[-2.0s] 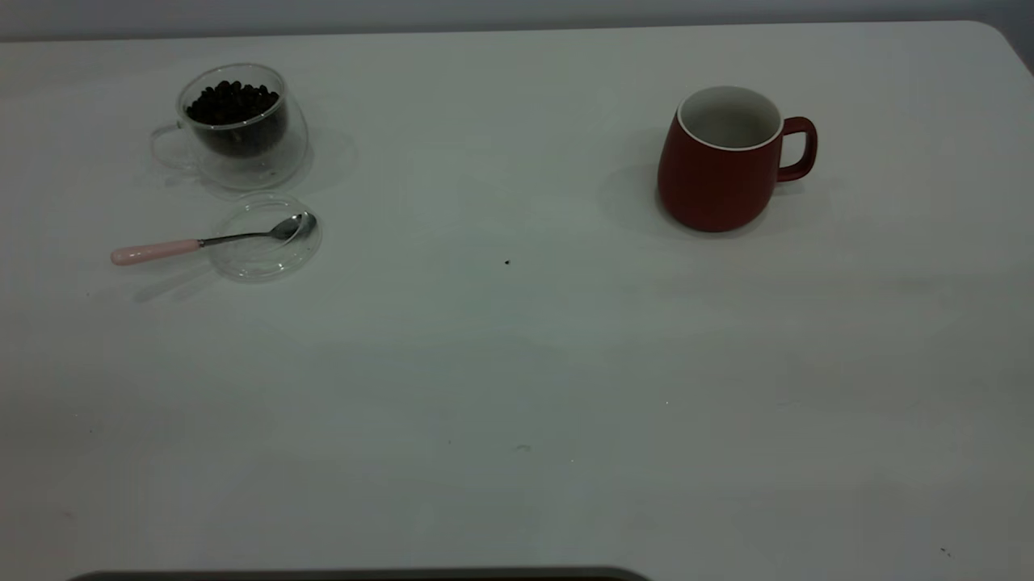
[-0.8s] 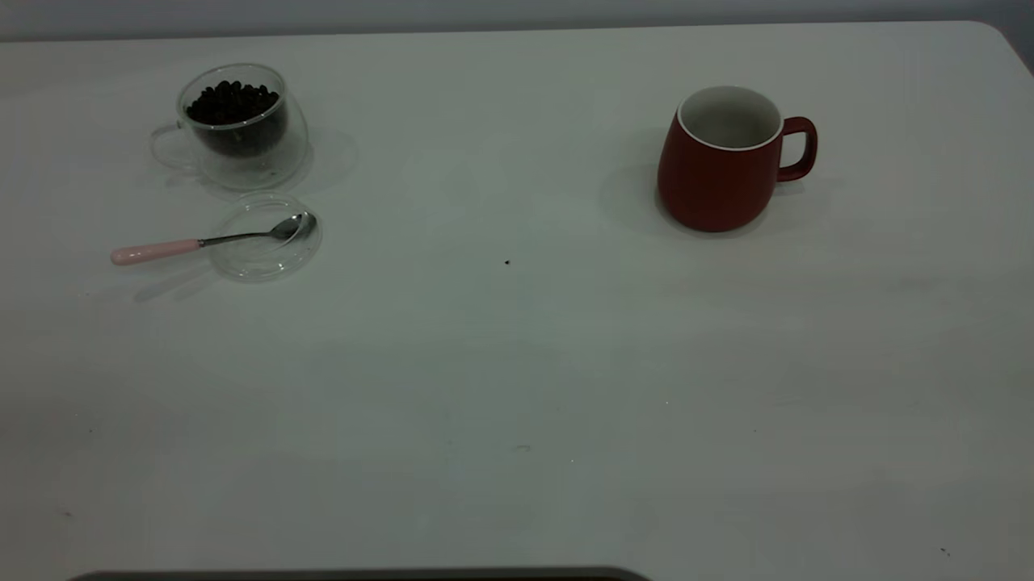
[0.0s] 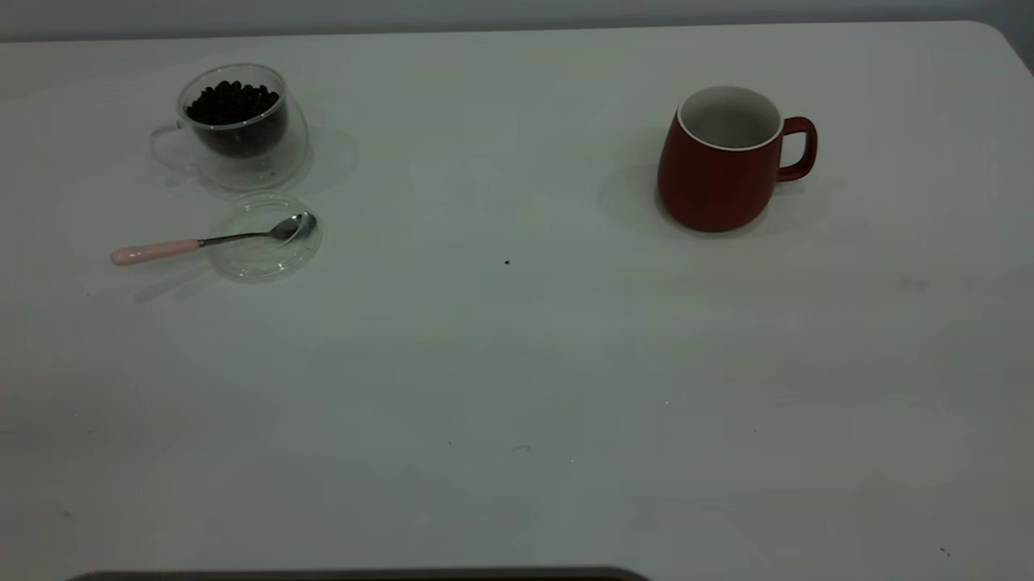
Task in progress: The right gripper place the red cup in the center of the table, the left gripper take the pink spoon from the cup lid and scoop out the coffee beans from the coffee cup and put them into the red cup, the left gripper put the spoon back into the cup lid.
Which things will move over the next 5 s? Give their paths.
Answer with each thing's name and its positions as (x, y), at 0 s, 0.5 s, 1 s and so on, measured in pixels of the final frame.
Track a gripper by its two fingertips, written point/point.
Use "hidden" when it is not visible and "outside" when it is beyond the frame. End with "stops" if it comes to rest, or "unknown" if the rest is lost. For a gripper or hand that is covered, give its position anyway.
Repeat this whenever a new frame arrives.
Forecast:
red cup: (725, 158) (725, 158) (725, 158) (717, 158) (708, 158) (644, 163) (562, 170) (480, 177) stops
robot's right gripper: outside outside (928, 74)/(969, 33) (831, 148)/(846, 102) (789, 173)/(784, 121) (652, 201)/(650, 146) (509, 179)/(533, 125) outside outside outside outside

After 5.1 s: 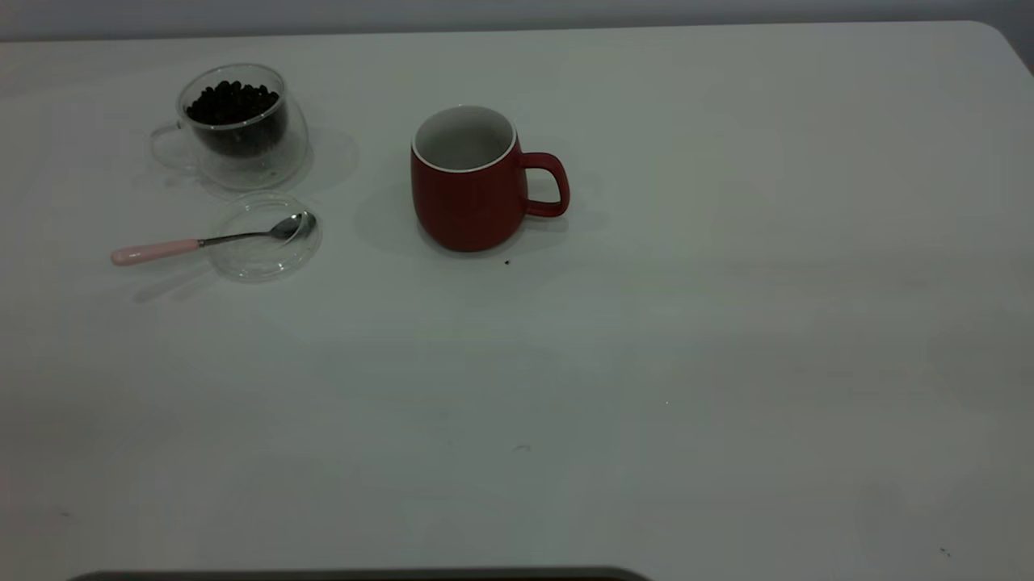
robot's left gripper: outside outside outside outside outside outside outside outside outside (52, 290)/(65, 231) (145, 271)/(156, 217)

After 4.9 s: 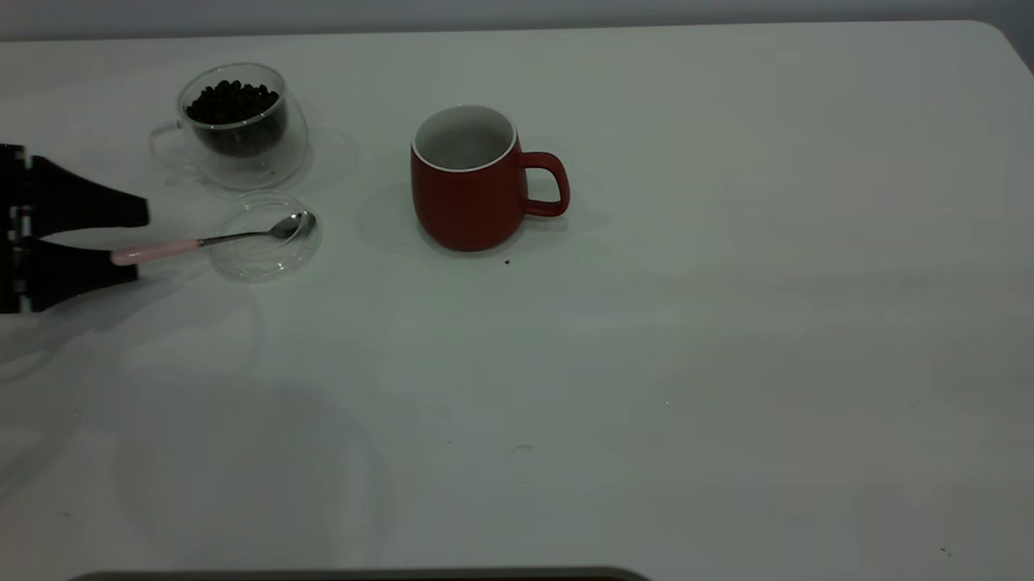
pink-handled spoon: (215, 240) (212, 235) (209, 230) (178, 192) (111, 110) (86, 73) (113, 91) (139, 110) (151, 113) (138, 110) (143, 99)
robot's left gripper: (125, 272)/(137, 217) (170, 270)/(179, 222) (173, 247)/(175, 235) (114, 228)/(115, 218) (6, 76)/(8, 67) (60, 55)/(65, 49) (122, 116)/(127, 109) (124, 125)/(128, 117) (107, 127)/(108, 116) (81, 123)/(80, 112) (92, 120)/(91, 108)

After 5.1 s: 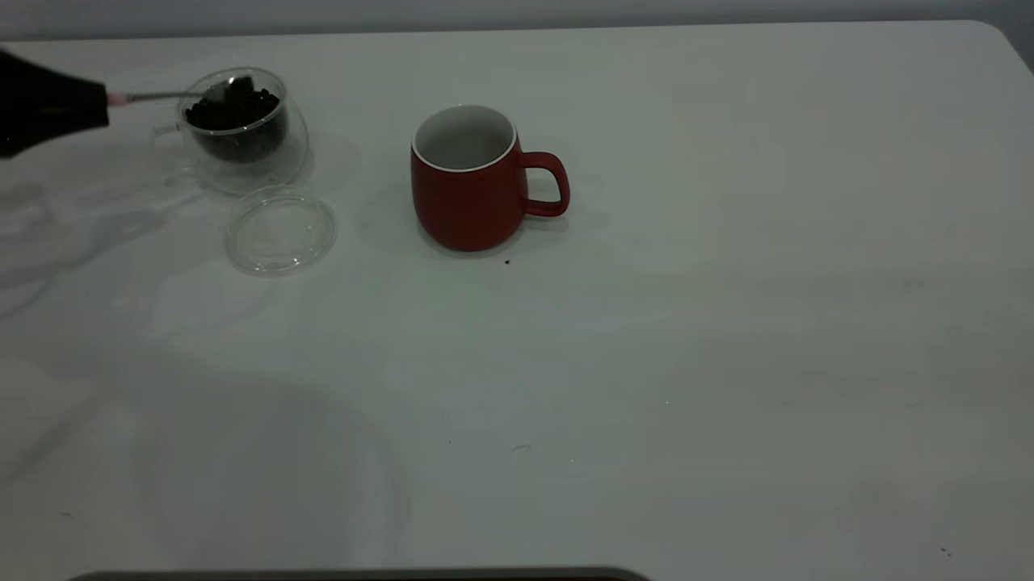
pink-handled spoon: (147, 97) (209, 49) (318, 61) (377, 81) (389, 96) (365, 86) (192, 90) (193, 133) (210, 179) (227, 225) (231, 232)
coffee bean: (244, 81) (358, 203) (427, 300) stops
robot's left gripper: (97, 108)/(96, 95) (162, 62)/(162, 49) (266, 70)/(267, 57) (324, 86)/(326, 75) (345, 100)/(348, 95) (326, 76)/(329, 70) (126, 96)/(126, 85) (39, 197)/(41, 187) (96, 250)/(99, 241) (175, 251)/(177, 243) (188, 247)/(190, 237)

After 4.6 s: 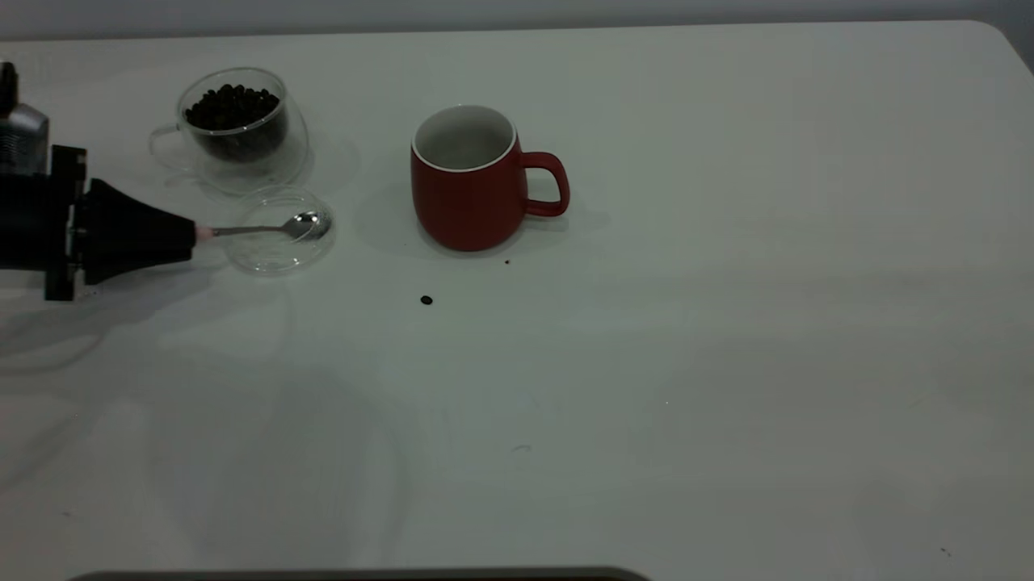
robot's left gripper: (181, 249)/(184, 241) (188, 248)/(191, 237) (184, 261)/(195, 224) (153, 247)/(163, 205) (90, 158)/(104, 113) outside outside outside outside outside outside

